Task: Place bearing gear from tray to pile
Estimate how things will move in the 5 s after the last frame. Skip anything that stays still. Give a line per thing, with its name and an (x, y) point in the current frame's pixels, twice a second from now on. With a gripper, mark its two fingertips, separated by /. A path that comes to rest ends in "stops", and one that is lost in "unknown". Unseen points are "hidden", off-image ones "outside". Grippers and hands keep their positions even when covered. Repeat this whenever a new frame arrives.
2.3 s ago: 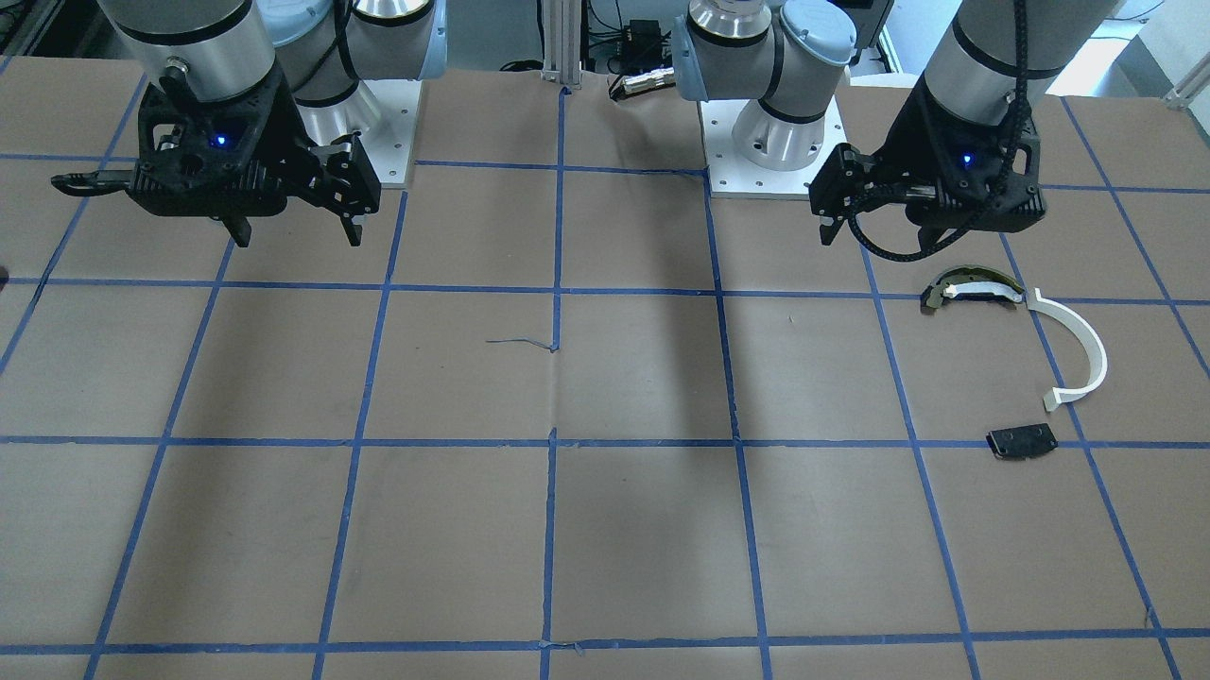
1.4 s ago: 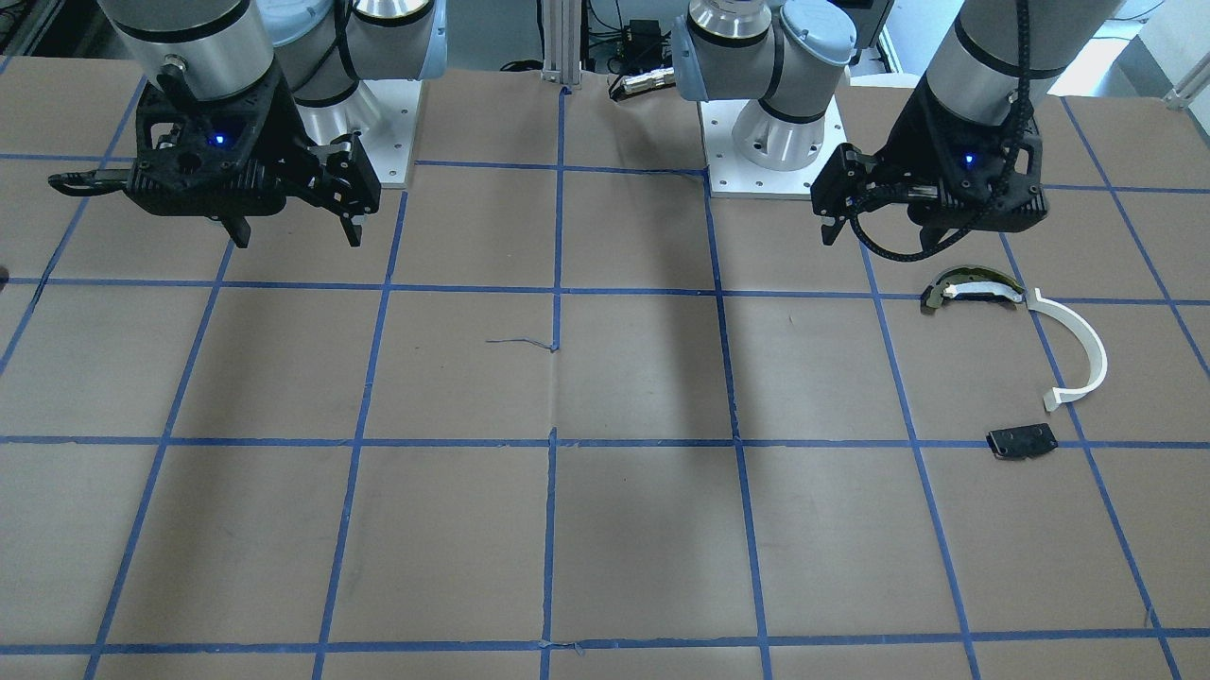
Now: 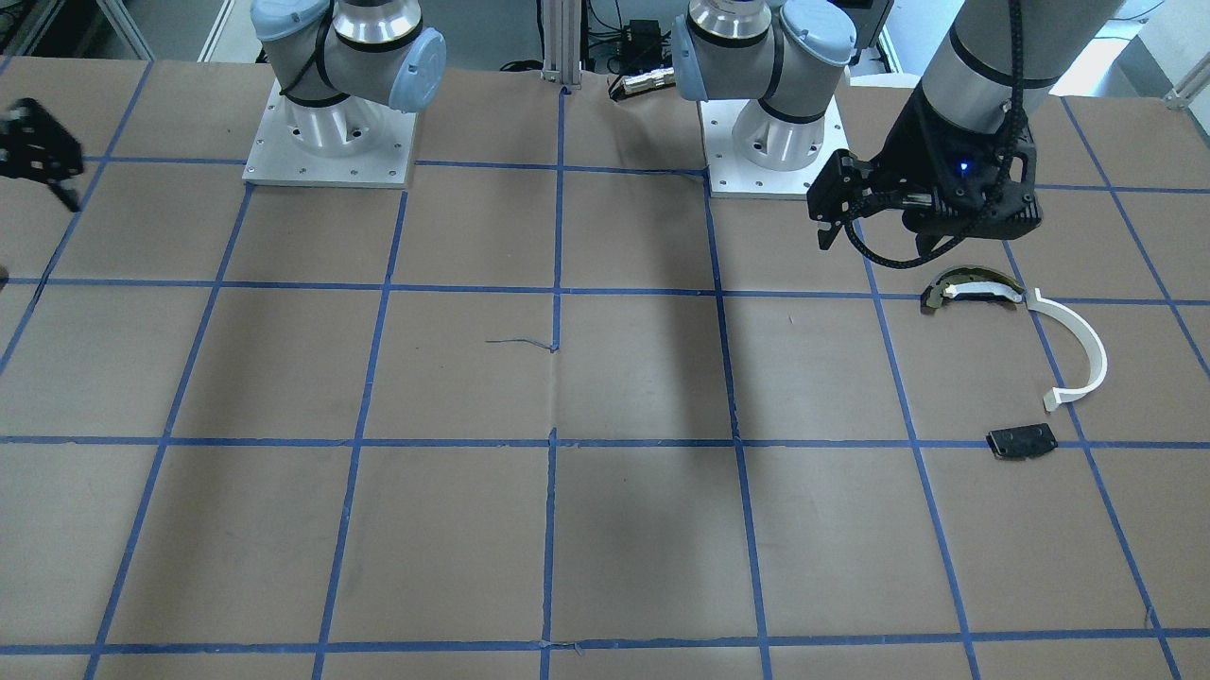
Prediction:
robot's right gripper: outside outside outside outside outside outside outside outside outside outside (251, 284)/(223, 291)

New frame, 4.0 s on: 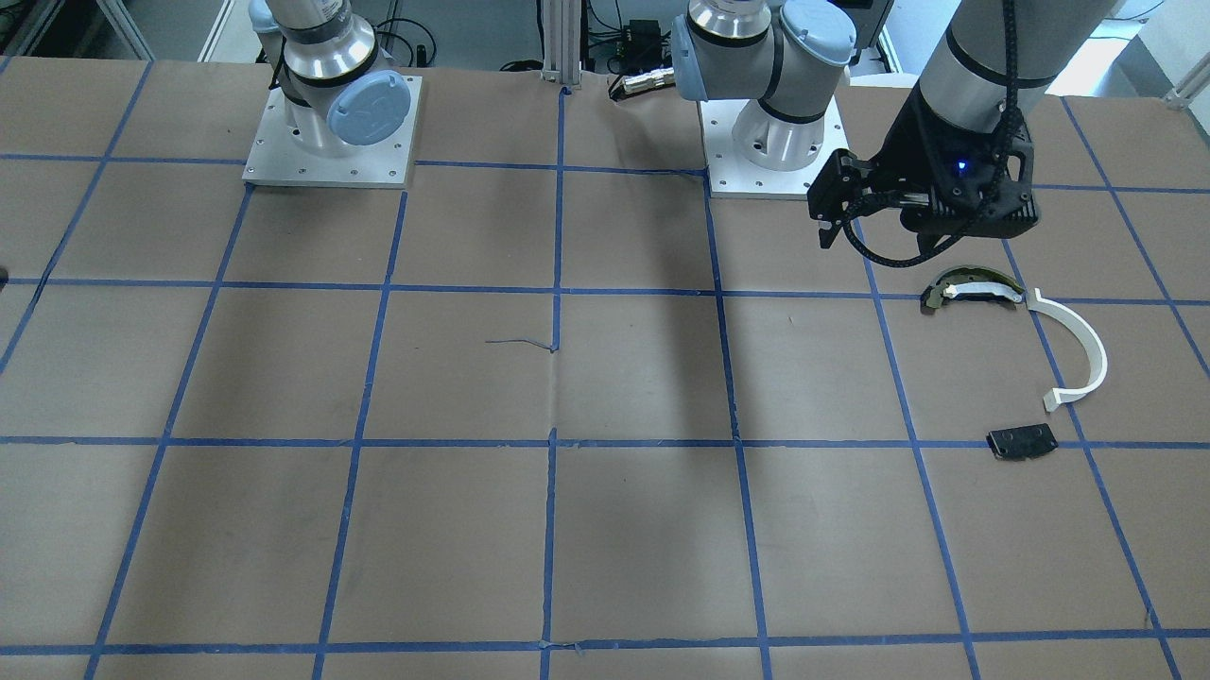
small black bearing gear: hidden hidden hidden (469, 361) (525, 382) (581, 403) (637, 425) (637, 425) hidden hidden hidden
robot's left gripper: (916, 247)/(826, 242) (919, 246)/(830, 242) (925, 248)/(835, 245) (922, 247)/(832, 242) (916, 249)/(826, 244) (917, 252)/(828, 247) (885, 298)/(801, 298) (757, 378)/(679, 377) (680, 416)/(609, 418) (672, 421)/(607, 423) (667, 421)/(610, 423)
robot's right gripper: outside outside (226, 279)/(198, 286) (469, 353)/(445, 357) (556, 380)/(533, 385) (566, 376)/(500, 391) (354, 317)/(249, 353) outside outside outside outside

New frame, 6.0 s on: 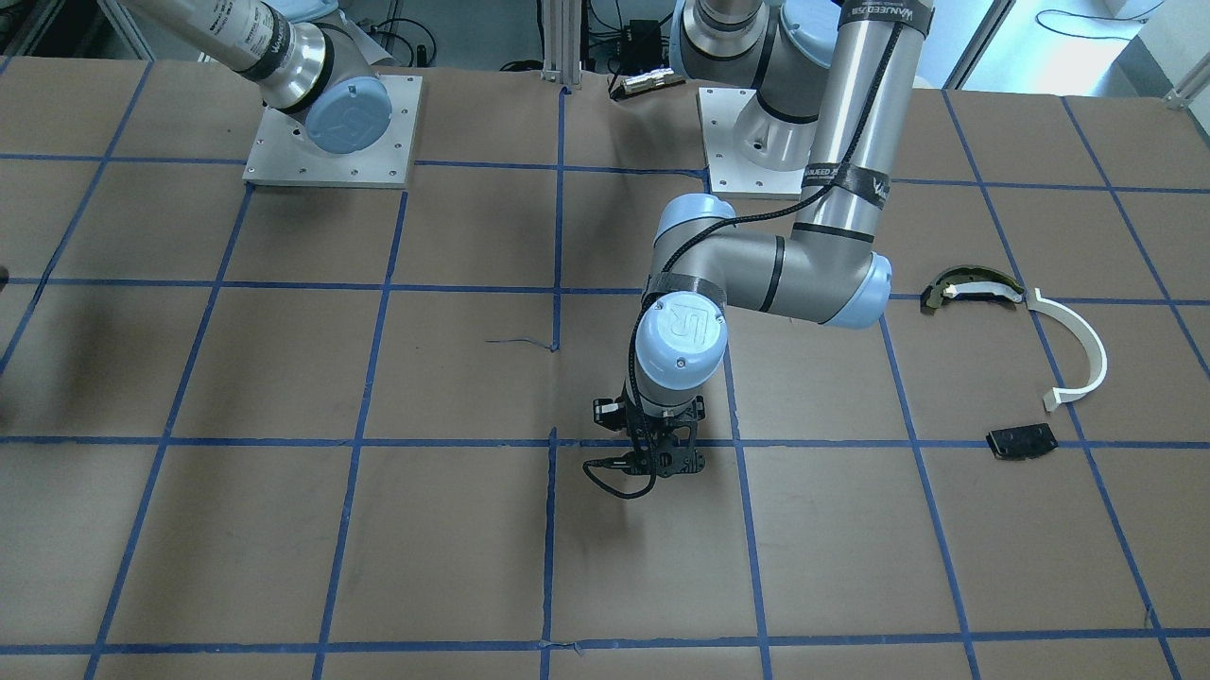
robot's left gripper: (650, 429)/(631, 430) (724, 446)/(706, 447) (964, 417)/(946, 419) (1047, 365)/(1032, 368) (1032, 359)/(1019, 362) (1020, 367)/(1007, 369) (1049, 363)/(1005, 368) (1094, 367)/(1029, 373) (1049, 387)/(974, 396) (917, 412)/(843, 422) (893, 417)/(820, 427)
robot's right gripper: outside outside outside outside outside outside (150, 224)/(121, 223) (375, 266)/(351, 261) (490, 294)/(467, 292) (546, 309)/(524, 307) (553, 313)/(525, 311)

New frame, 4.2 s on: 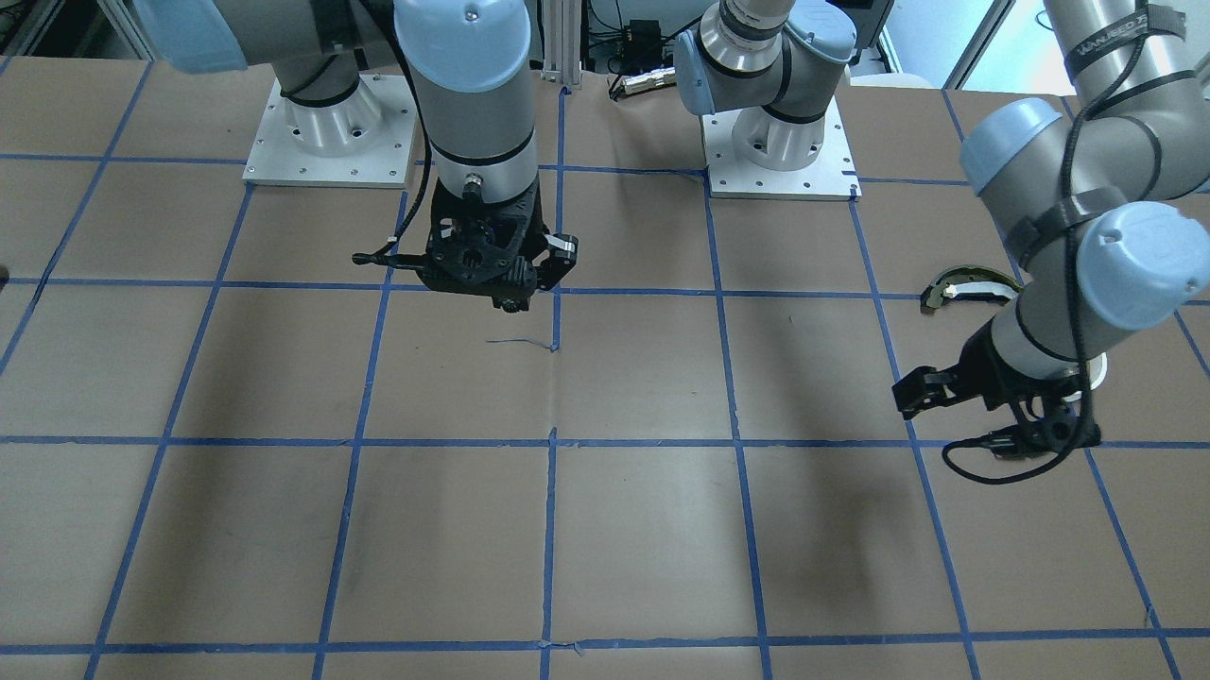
robot's left gripper: (983, 402)/(908, 411) (897, 416)/(823, 425) (888, 418)/(815, 427) (843, 415)/(770, 424) (717, 402)/(644, 407) (600, 400)/(529, 396) (534, 396)/(466, 387) (518, 389)/(453, 379) (510, 392)/(464, 385) stops
robot's right gripper: (518, 302)/(496, 299) (553, 311)/(528, 310) (559, 313)/(503, 309) (476, 300)/(384, 292) (354, 260)/(253, 249) (309, 262)/(204, 261) (307, 266)/(203, 266) (321, 268)/(220, 269) stops

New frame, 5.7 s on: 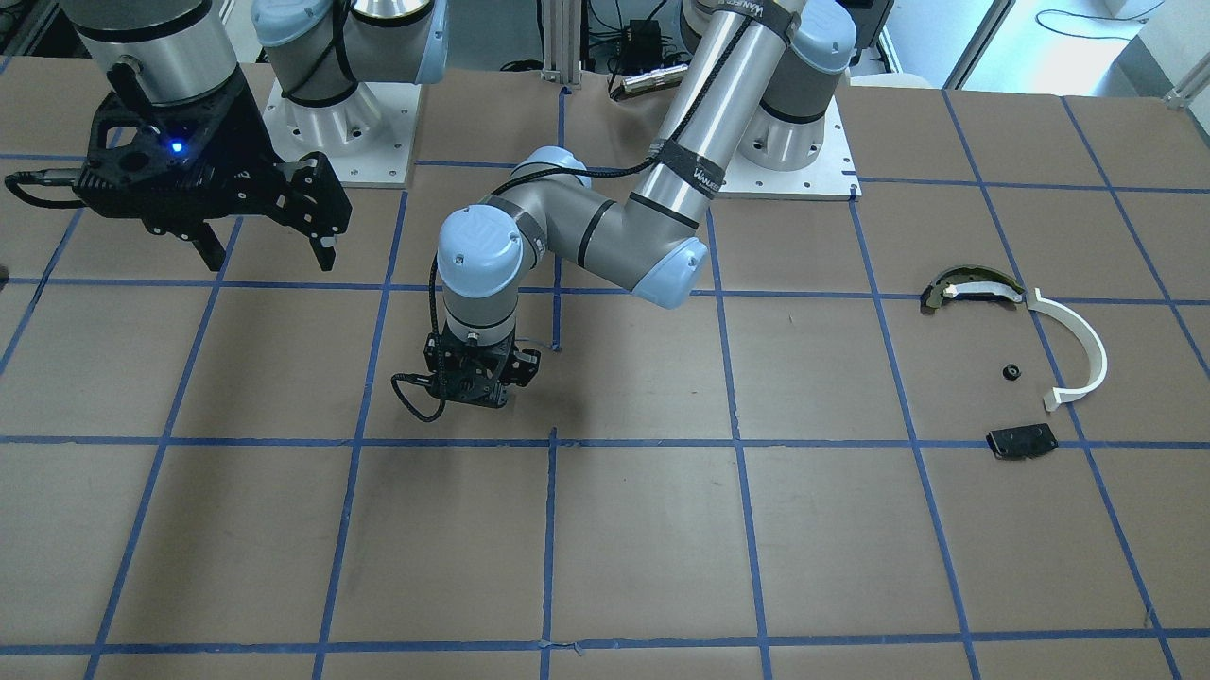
robot's left gripper: (500, 388)/(468, 383) (483, 385)/(483, 385) (479, 381)/(479, 381) (479, 380)/(478, 380) (492, 382)/(460, 376) (503, 376)/(439, 366) (500, 379)/(441, 369) (480, 379)/(459, 376) (507, 393)/(486, 388) (695, 464)/(673, 463) (957, 446)/(936, 447)

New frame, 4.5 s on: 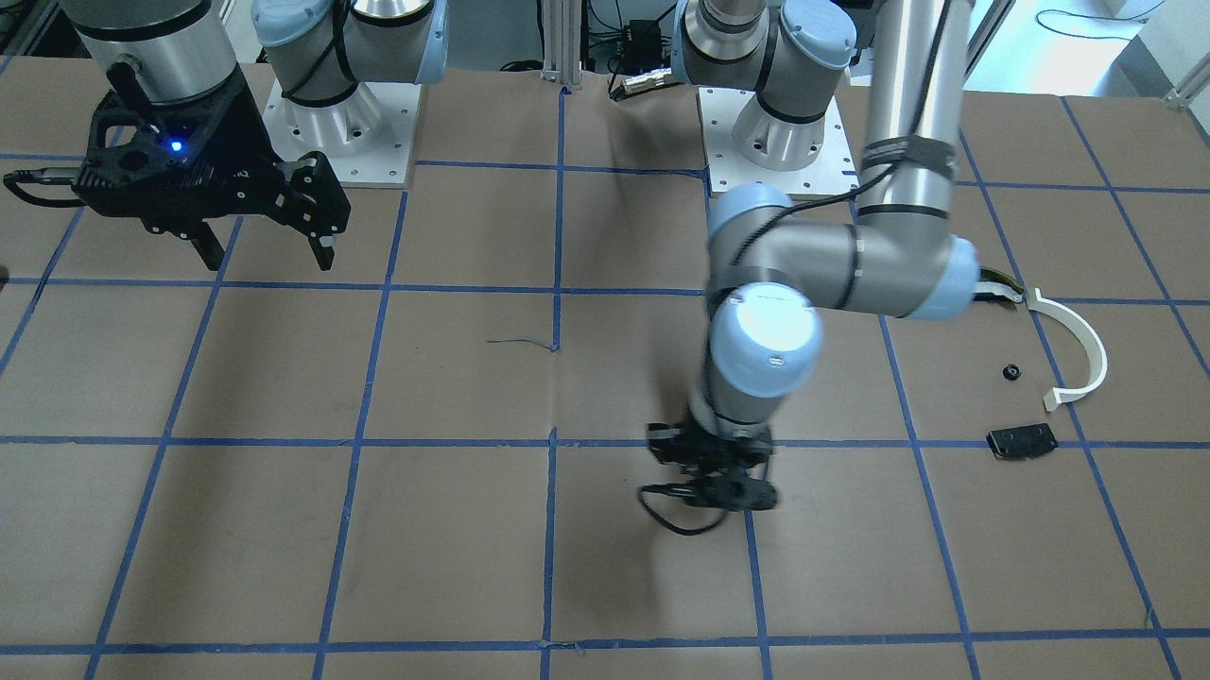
robot's left gripper: (699, 465)/(677, 464) (958, 446)/(937, 446) (1007, 394)/(990, 395) (1009, 379)/(992, 380) (1018, 369)/(1001, 370) (1043, 365)/(1005, 366) (1137, 358)/(1067, 360) (1075, 331)/(987, 339) (915, 305)/(823, 302) (896, 295)/(805, 291) (888, 284)/(799, 280)

